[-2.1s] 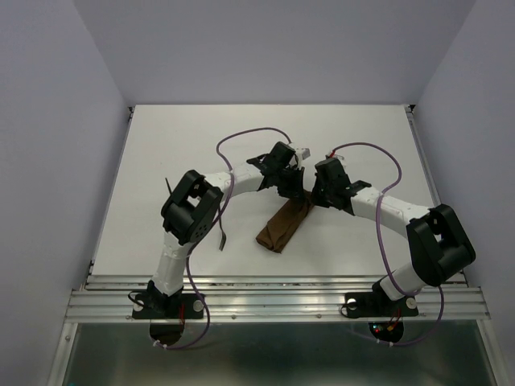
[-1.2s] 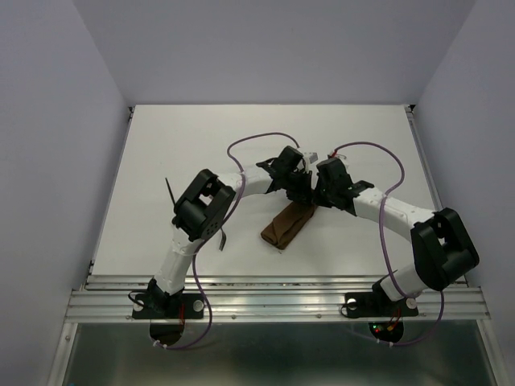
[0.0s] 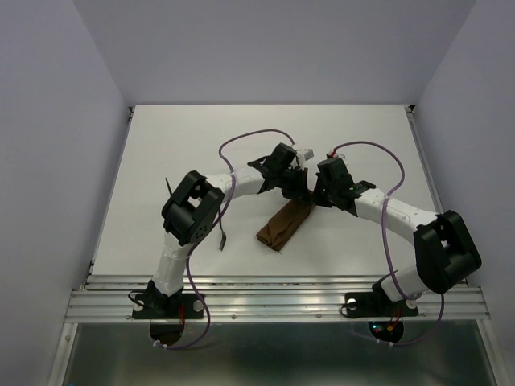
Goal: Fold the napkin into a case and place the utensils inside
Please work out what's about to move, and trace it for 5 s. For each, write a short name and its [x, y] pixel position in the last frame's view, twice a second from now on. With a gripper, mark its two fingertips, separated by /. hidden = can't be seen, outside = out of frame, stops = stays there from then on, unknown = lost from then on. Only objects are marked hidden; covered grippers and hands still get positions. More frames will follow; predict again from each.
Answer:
robot's left gripper: [310, 202]/[310, 202] [304, 193]/[304, 193] [308, 196]/[308, 196] [313, 199]/[313, 199] [316, 205]/[316, 205] [315, 205]/[315, 205] [311, 198]/[311, 198] [309, 207]/[309, 207] [311, 209]/[311, 209] [305, 204]/[305, 204] [302, 199]/[302, 199]

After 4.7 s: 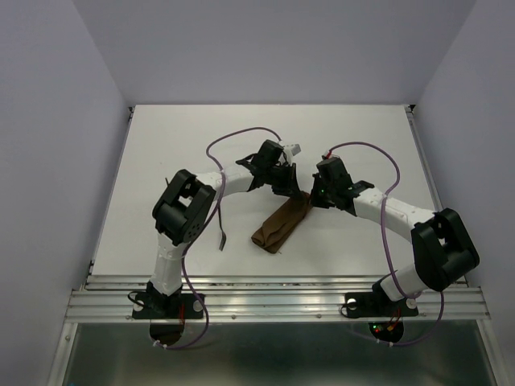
robot's left gripper: [302, 197]/[302, 197] [303, 201]/[303, 201] [308, 204]/[308, 204] [312, 206]/[312, 206] [312, 208]/[312, 208] [308, 202]/[308, 202] [307, 203]/[307, 203] [308, 207]/[308, 207] [311, 206]/[311, 206] [306, 200]/[306, 200] [295, 211]/[295, 211]

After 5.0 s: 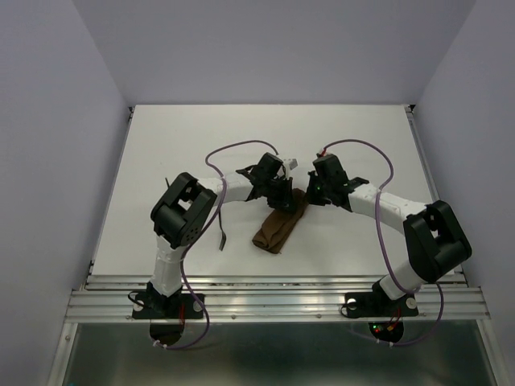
brown napkin: [281, 221] [285, 222] [287, 222] [285, 220] [278, 212] [282, 211] stops
robot's left gripper: [295, 211]/[295, 211] [299, 211]/[299, 211] [300, 211]/[300, 211] [297, 208]/[297, 208] [290, 201]/[290, 201] [276, 203]/[276, 203] [273, 202]/[278, 204] [269, 220]/[269, 220] [276, 231]/[276, 231] stops
robot's right gripper: [304, 199]/[304, 199] [302, 199]/[302, 199] [300, 202]/[300, 202] [295, 195]/[295, 195] [295, 191]/[295, 191] [302, 192]/[306, 194] [305, 194]/[309, 195] [307, 197]/[307, 197] [305, 197]/[306, 197] [305, 196]/[305, 196] [300, 193]/[300, 193]

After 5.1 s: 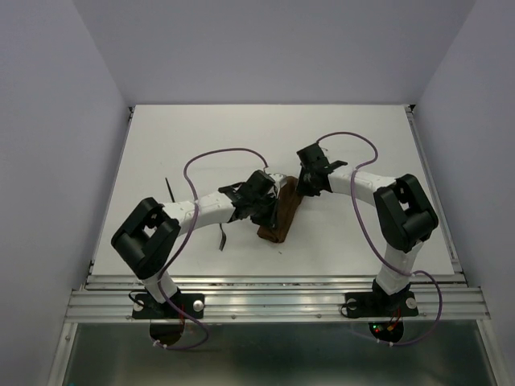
brown napkin: [282, 209] [282, 209] [283, 209] [284, 208] [287, 204] [296, 208] [310, 216] [316, 224] [323, 227] [317, 222] [307, 220]
robot's left gripper: [277, 225]/[277, 225] [277, 212]/[292, 218] [282, 214]/[296, 220] [283, 217]/[292, 222] [287, 214]/[288, 215] [296, 214]/[298, 214] [306, 226]/[307, 227] [312, 229]/[313, 229] [319, 228]/[320, 228] [312, 220]/[313, 219] [300, 218]/[300, 218]
robot's right gripper: [300, 192]/[300, 192] [300, 192]/[300, 192] [300, 192]/[300, 192] [300, 192]/[300, 192] [303, 191]/[305, 192] [304, 186]/[326, 194] [333, 174]/[354, 187] [353, 173]/[374, 188] [356, 177]/[376, 192] [355, 181]/[375, 196] [349, 190]/[363, 199]

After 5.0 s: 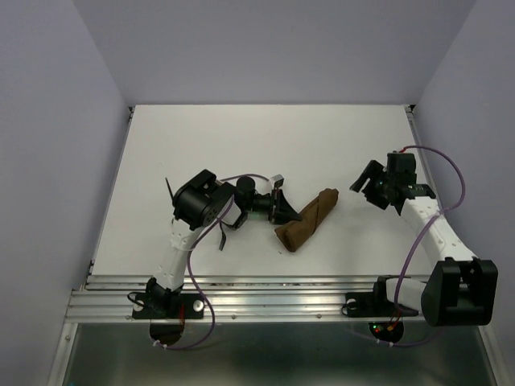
brown napkin: [307, 220] [302, 219] [298, 217] [292, 213] [286, 209] [282, 206] [283, 206] [284, 205] [287, 202] [291, 198] [295, 193]
robot's left gripper: [300, 219]/[301, 218] [296, 217]/[296, 216] [294, 217]/[294, 216] [285, 217]/[286, 212] [279, 208]/[286, 202] [260, 203]/[275, 201] [265, 195]/[265, 195] [266, 210]/[266, 210] [261, 208]/[261, 208] [262, 210]/[262, 210] [272, 198]/[272, 198]
robot's right gripper: [350, 188]/[365, 198] [330, 206]/[331, 207] [312, 207]/[313, 207] [308, 201]/[308, 201] [299, 199]/[300, 200] [294, 198]/[294, 198] [294, 187]/[295, 187] [295, 184]/[296, 185] [301, 173]/[302, 174] [303, 181]/[304, 181] [315, 175]/[316, 175]

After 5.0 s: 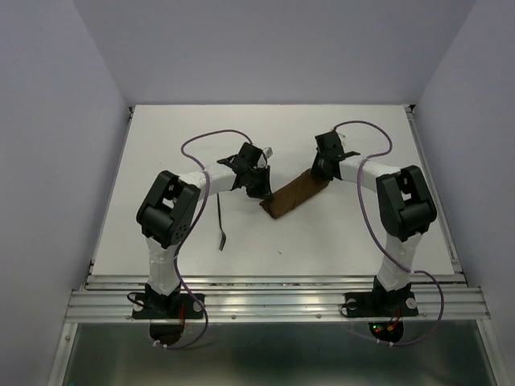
dark metal fork: [220, 222] [220, 222] [220, 222] [220, 222] [220, 222] [220, 218] [224, 205] [227, 207] [225, 207] [226, 206] [226, 202]
robot's left gripper: [272, 198]/[272, 198] [270, 180]/[270, 180] [263, 190]/[263, 190] [223, 182]/[233, 181] [211, 211]/[222, 209] [220, 209]/[220, 209] [222, 186]/[222, 186] [225, 191]/[240, 195] [218, 202]/[234, 204] [236, 205]/[236, 205] [244, 186]/[244, 186]
robot's right gripper: [315, 175]/[316, 175] [317, 159]/[319, 160] [285, 196]/[285, 196] [291, 191]/[291, 191] [302, 183]/[304, 184] [303, 185]/[306, 185] [306, 188]/[309, 189] stops

